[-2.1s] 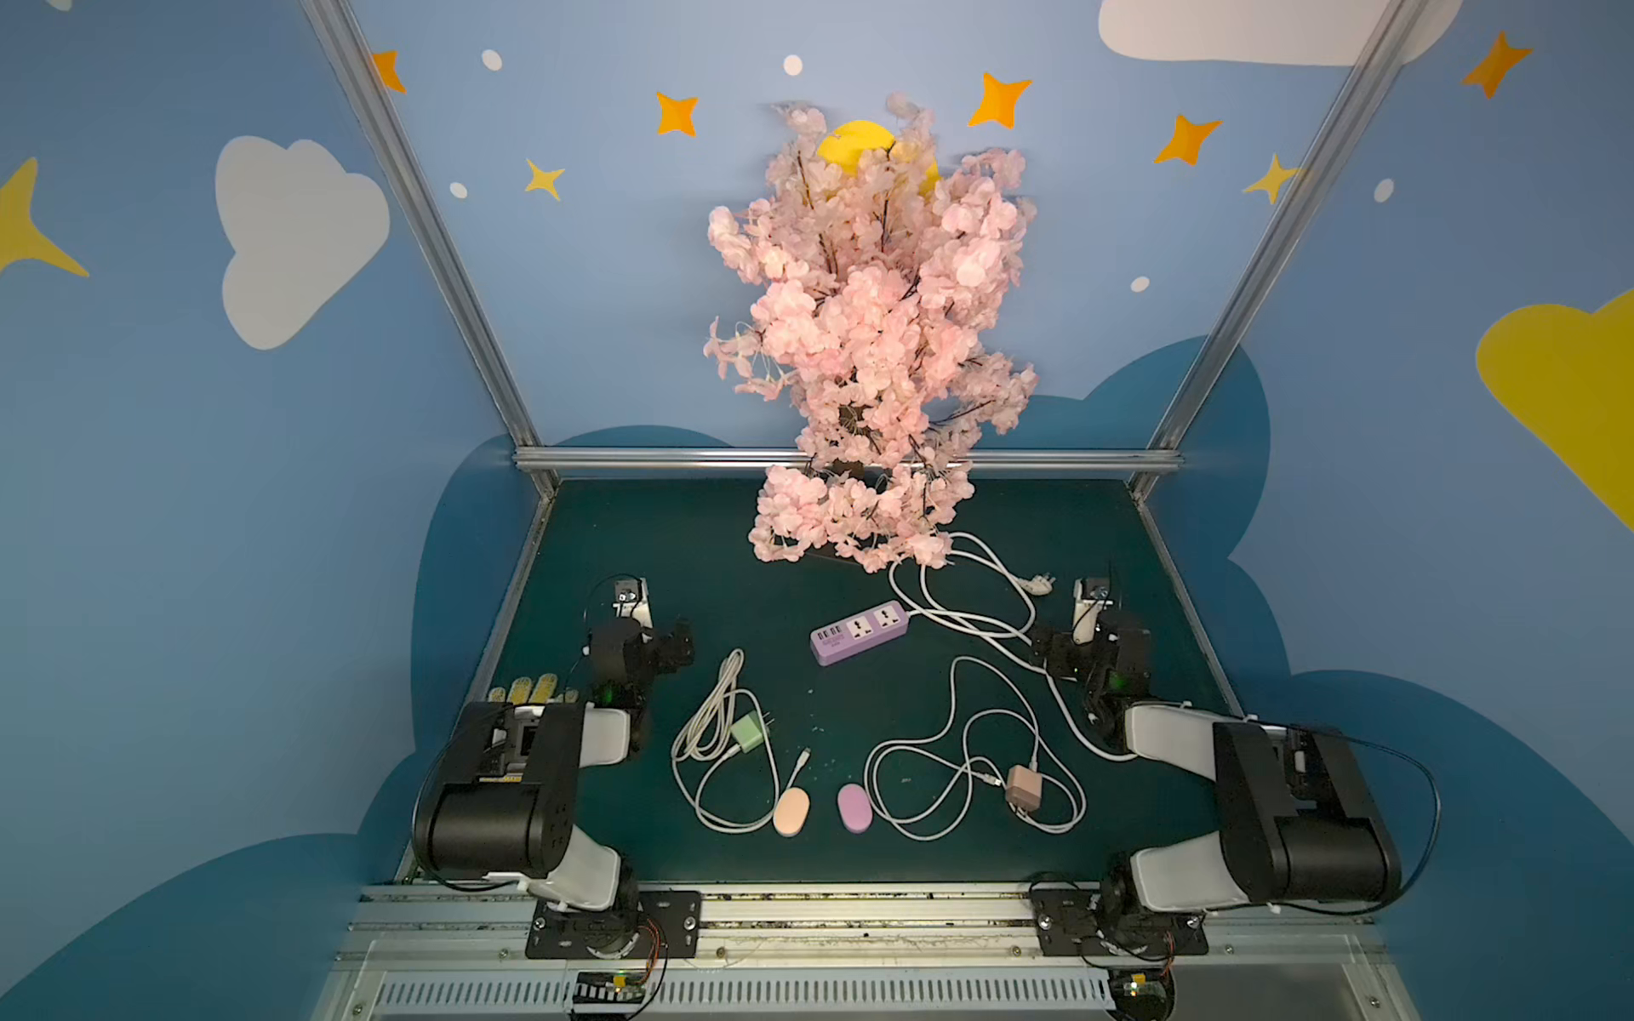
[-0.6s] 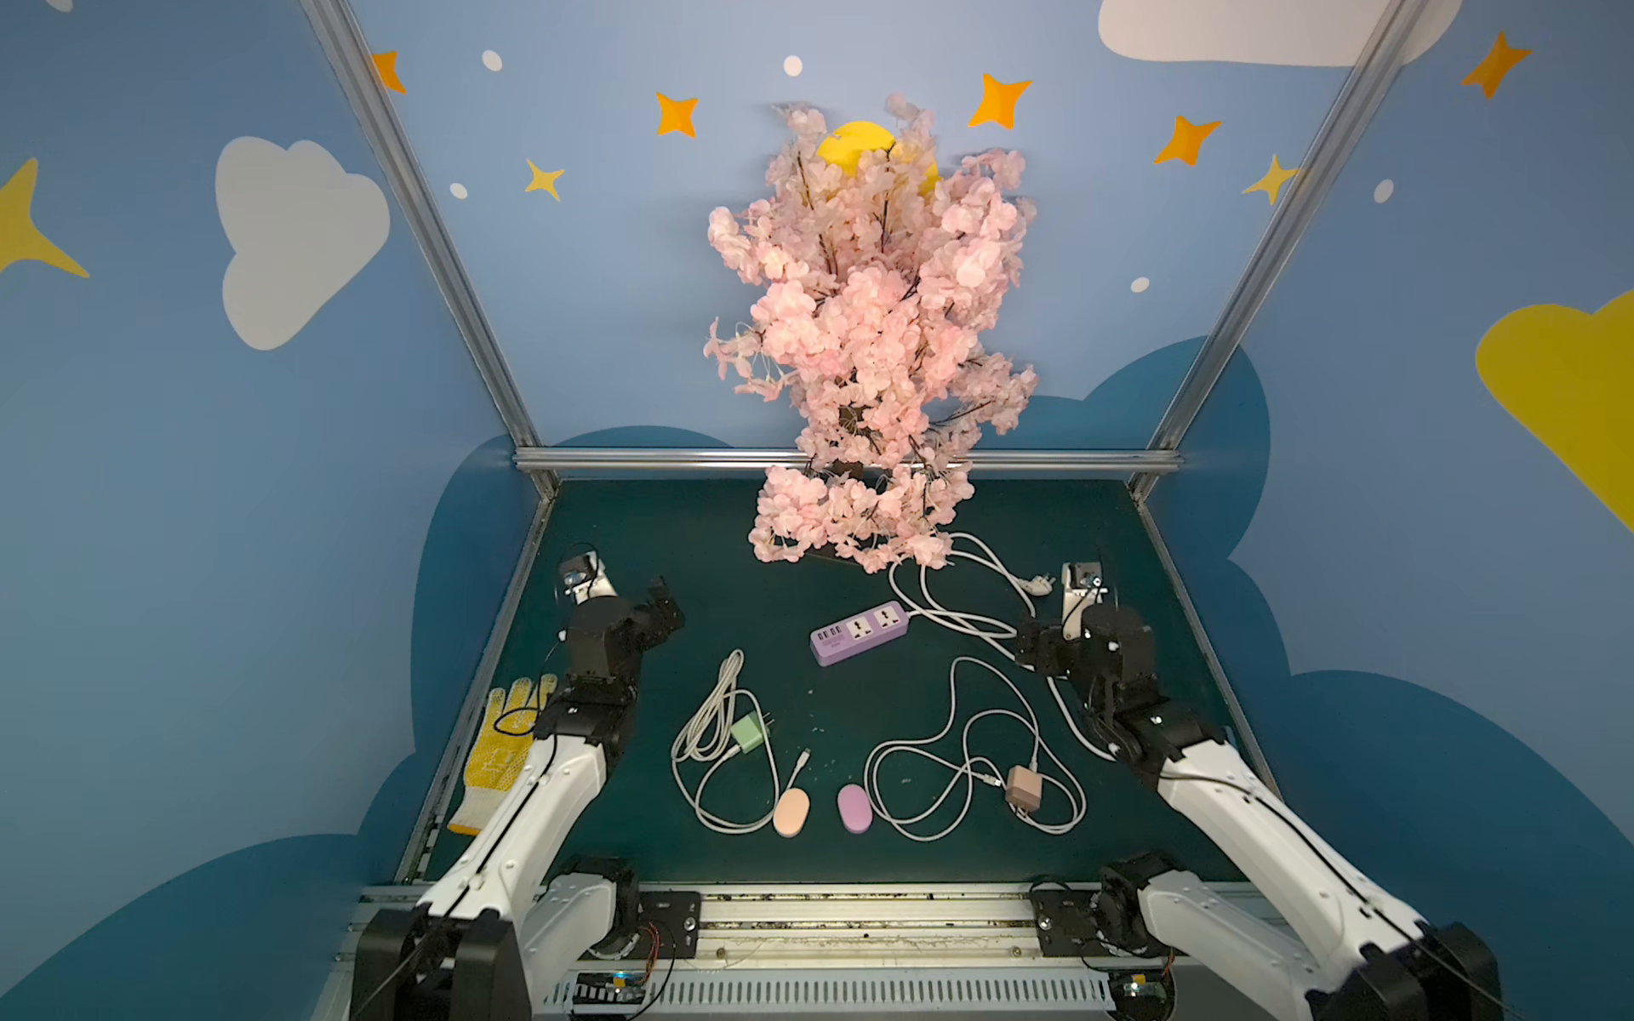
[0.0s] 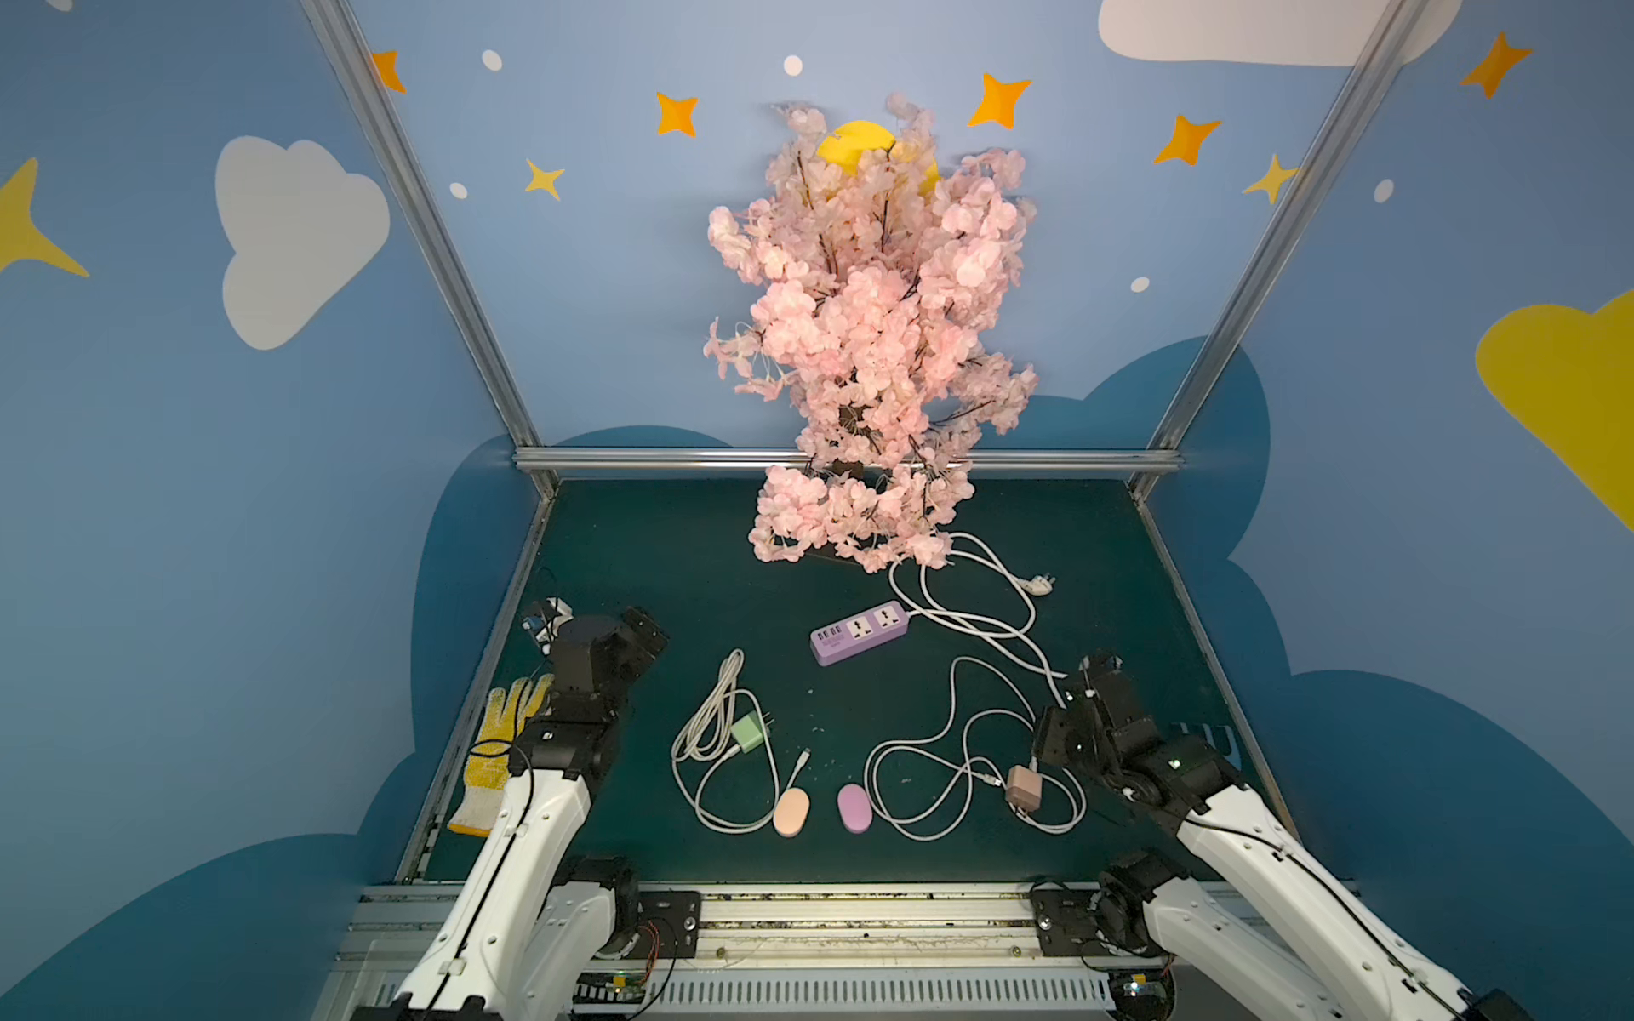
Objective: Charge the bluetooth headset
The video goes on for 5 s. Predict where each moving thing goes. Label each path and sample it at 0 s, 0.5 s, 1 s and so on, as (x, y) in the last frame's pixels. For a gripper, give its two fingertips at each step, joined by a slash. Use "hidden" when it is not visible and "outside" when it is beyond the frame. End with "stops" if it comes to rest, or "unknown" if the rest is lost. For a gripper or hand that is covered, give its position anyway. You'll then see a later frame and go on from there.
pink charger plug: (1024, 789) (1024, 791) (1019, 787) (1000, 725) (979, 660) (970, 640) (960, 632) stops
left gripper: (664, 638)/(638, 610) (693, 619)/(672, 591) (704, 622)/(688, 597) (762, 641)/(755, 613) (823, 660)/(825, 629) (897, 721)/(903, 692) (935, 711)/(934, 683) (947, 683)/(942, 656) (954, 658)/(949, 632) (964, 652)/(955, 626) (973, 649)/(960, 623)
right gripper: (1034, 753)/(1044, 720) (1027, 798)/(1015, 768) (1024, 797)/(1009, 773) (1001, 737)/(992, 713) (977, 673)/(974, 648) (969, 653)/(963, 621) (964, 645)/(953, 608) (962, 640)/(950, 604) (960, 636)/(950, 602) (971, 637)/(963, 605) (980, 639)/(975, 608)

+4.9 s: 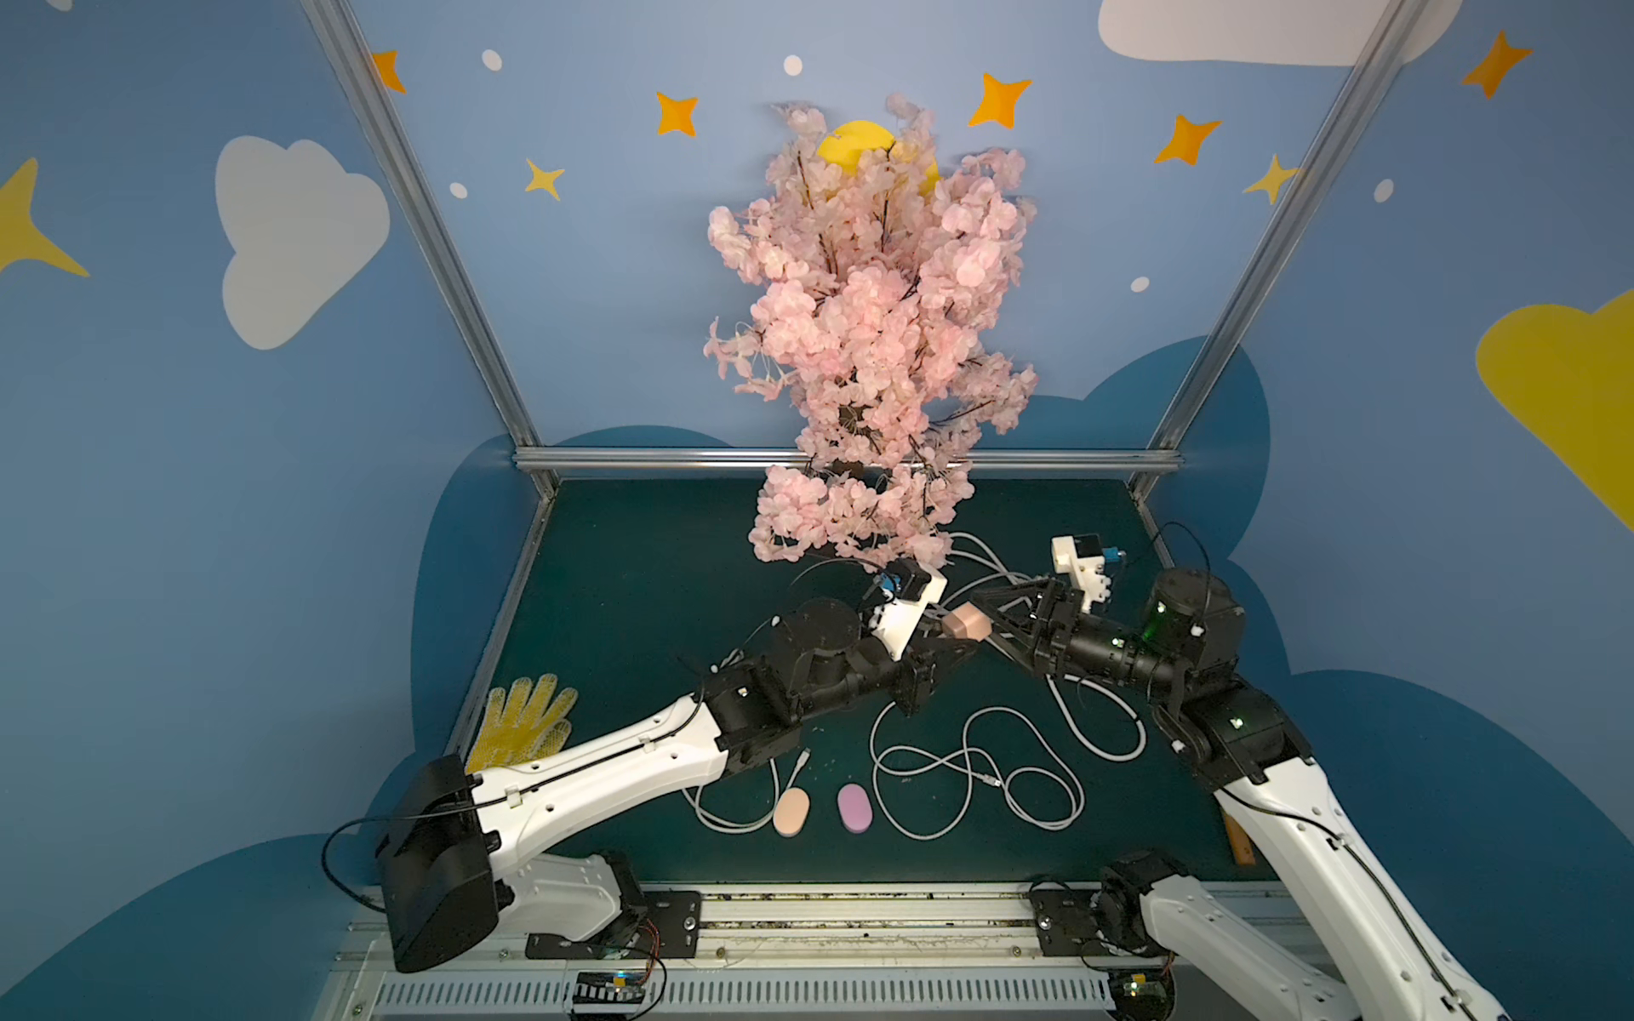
pink charger plug: (968, 623) (967, 629) (965, 636) (965, 638) (932, 646) (904, 618) (878, 620) (880, 628) (928, 614) (944, 604) (896, 603)
left gripper: (973, 648)/(960, 623) (975, 653)/(962, 623) (960, 661)/(946, 626) (883, 663)/(887, 632) (827, 661)/(832, 630) (812, 661)/(809, 636) (827, 653)/(820, 628) (834, 655)/(827, 629) (839, 652)/(831, 628) stops
right gripper: (980, 638)/(975, 607) (980, 642)/(972, 612) (977, 647)/(971, 619) (976, 650)/(975, 624) (937, 661)/(934, 636) (901, 630)/(896, 605) (873, 633)/(868, 610) (877, 641)/(871, 617) (925, 627)/(921, 601) (944, 616)/(940, 591) (901, 613)/(895, 590)

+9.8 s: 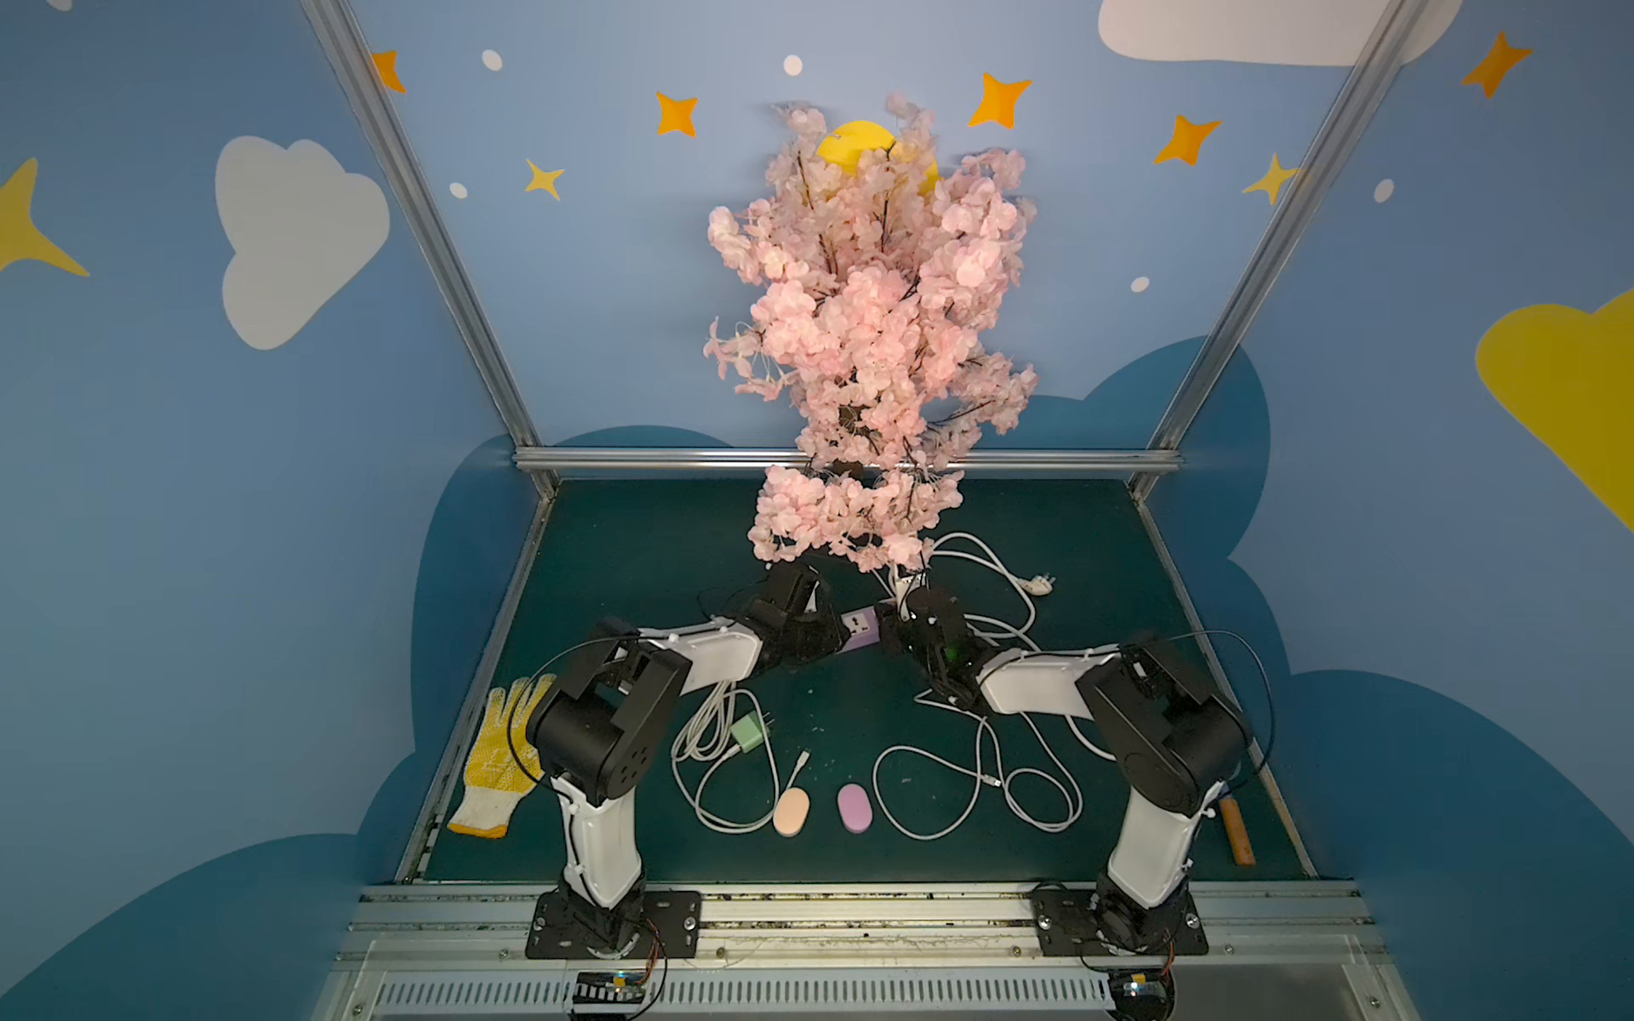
left gripper: (845, 646)/(837, 620) (845, 646)/(837, 620) (845, 646)/(837, 620) (843, 641)/(837, 618) (841, 637)/(837, 615) (840, 633)/(837, 613) (841, 633)/(837, 613) (842, 634)/(836, 613) (835, 639)/(831, 615) (820, 646)/(817, 620) (803, 652)/(798, 627)
right gripper: (888, 633)/(883, 607) (881, 633)/(876, 607) (881, 633)/(876, 607) (879, 634)/(875, 608) (877, 635)/(874, 609) (874, 641)/(873, 615) (873, 675)/(877, 647) (914, 727)/(914, 699) (966, 737)/(967, 706) (997, 736)/(996, 704) (974, 757)/(966, 729)

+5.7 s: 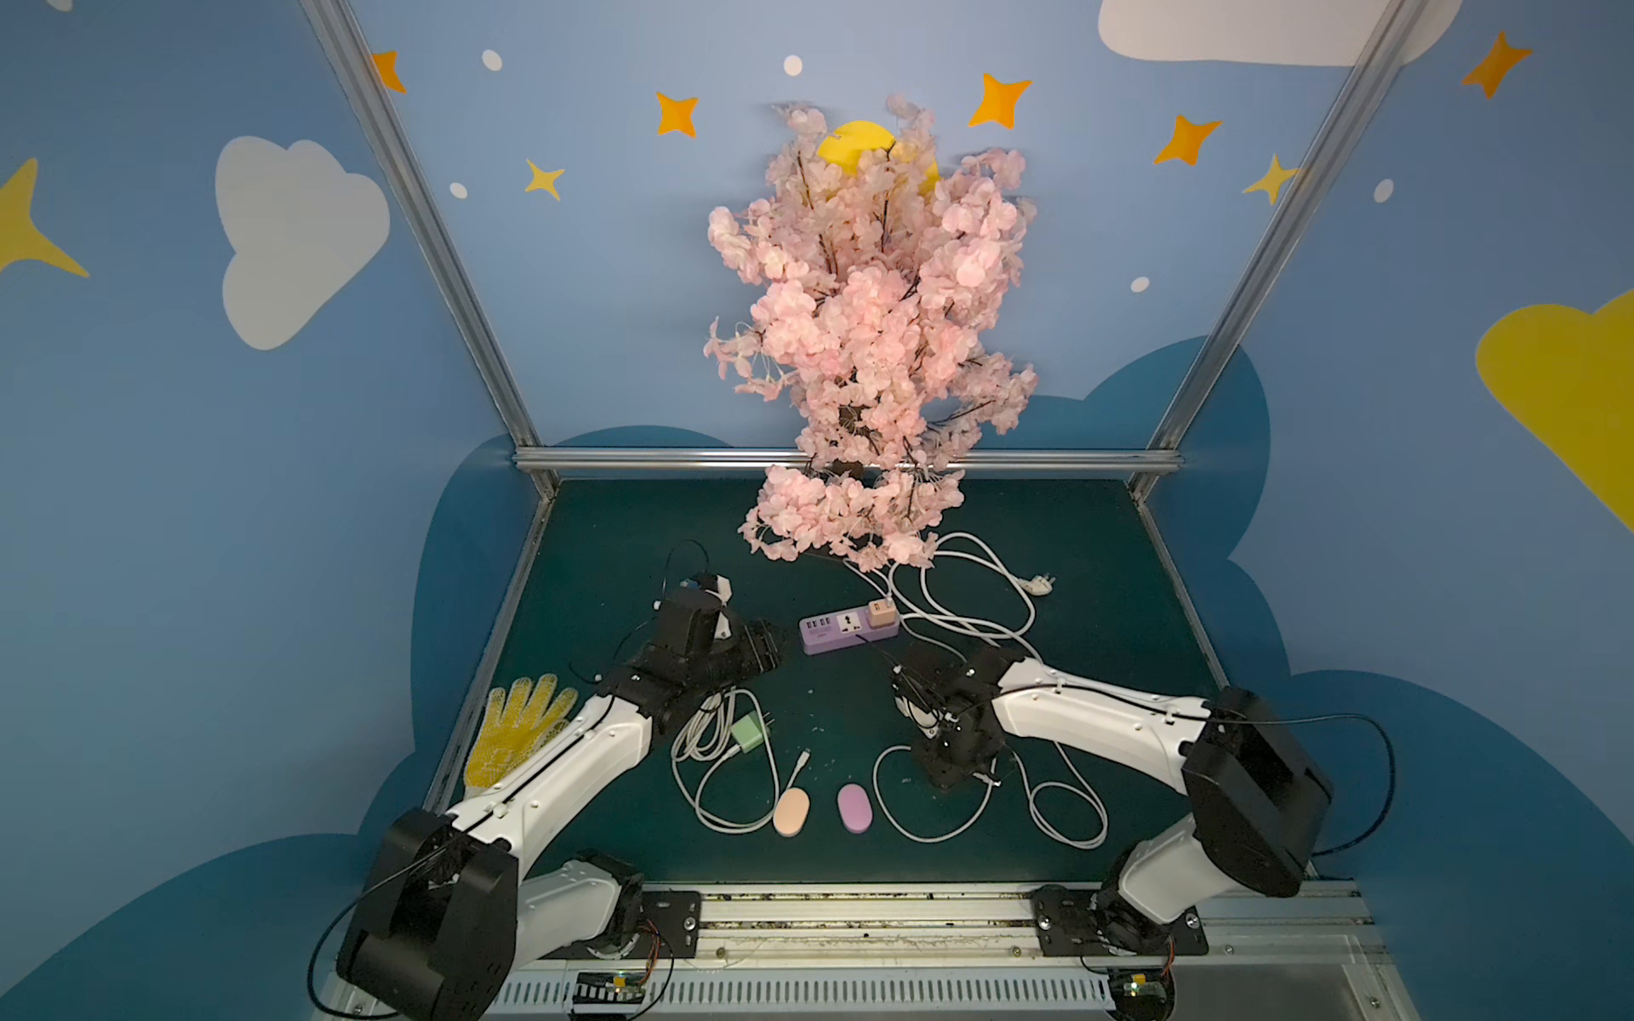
white charging cable: (983, 763) (983, 763) (981, 757) (974, 735) (973, 708) (973, 698) (973, 697) (975, 695) (975, 694) (979, 700) (984, 707)
left gripper: (779, 661)/(771, 636) (779, 661)/(771, 636) (777, 661)/(769, 634) (774, 657)/(764, 629) (800, 672)/(804, 640) (862, 701)/(861, 674) (890, 701)/(887, 686) (889, 699)/(887, 685) (893, 697)/(888, 686) (888, 689)/(883, 679) (881, 680)/(876, 670)
right gripper: (942, 786)/(924, 763) (949, 773)/(931, 761) (935, 769)/(924, 761) (924, 730)/(916, 718) (924, 671)/(918, 658) (910, 648)/(907, 638) (904, 646)/(902, 636) (906, 638)/(903, 627) (906, 636)/(904, 625) (913, 634)/(911, 623) (921, 631)/(920, 619)

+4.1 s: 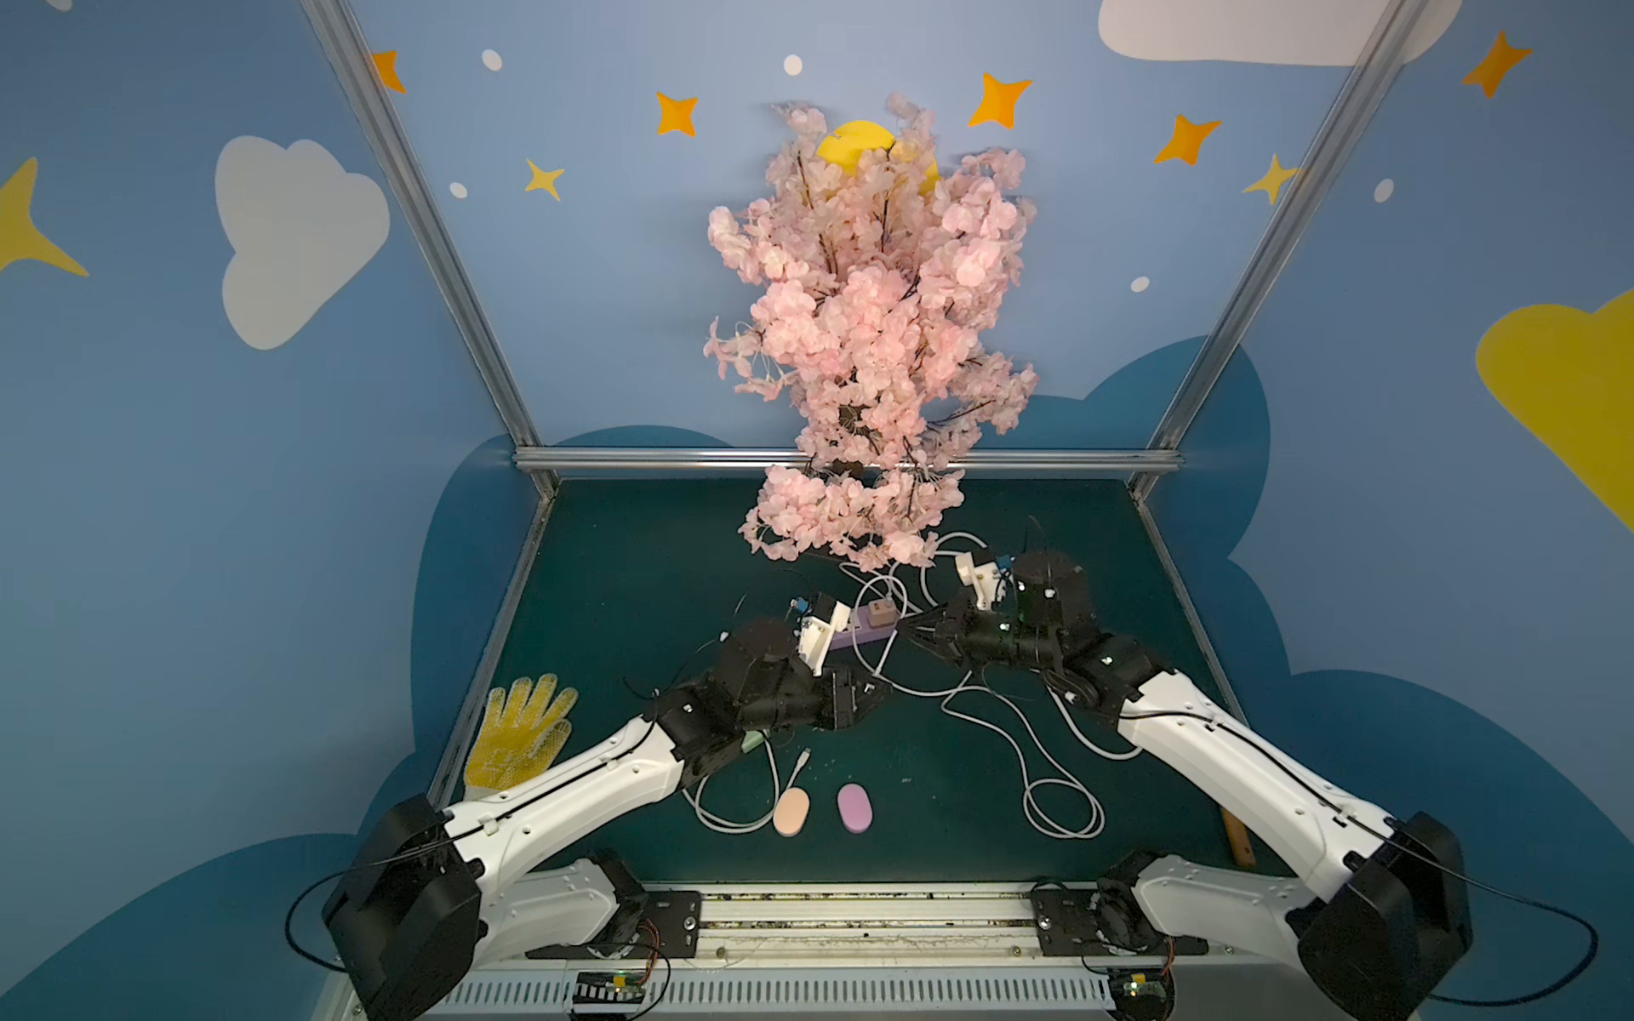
white charging cable: (975, 694) (980, 701) (985, 708) (989, 714) (991, 724) (991, 733) (991, 742) stops
left gripper: (894, 697)/(888, 687) (887, 688)/(881, 677) (880, 678)/(875, 668) (889, 704)/(886, 695) (891, 715)/(888, 708) (891, 720)/(888, 712) (891, 731)/(888, 721) (890, 730)/(888, 719) (887, 724)/(887, 712) (885, 716)/(885, 703) (882, 707)/(884, 693)
right gripper: (906, 636)/(904, 625) (914, 633)/(913, 622) (923, 631)/(922, 618) (895, 624)/(892, 613) (888, 665)/(885, 650) (886, 686)/(883, 674) (887, 710)/(882, 701) (888, 717)/(883, 710) (887, 724)/(883, 716) (885, 722)/(883, 715) (884, 710)/(882, 702)

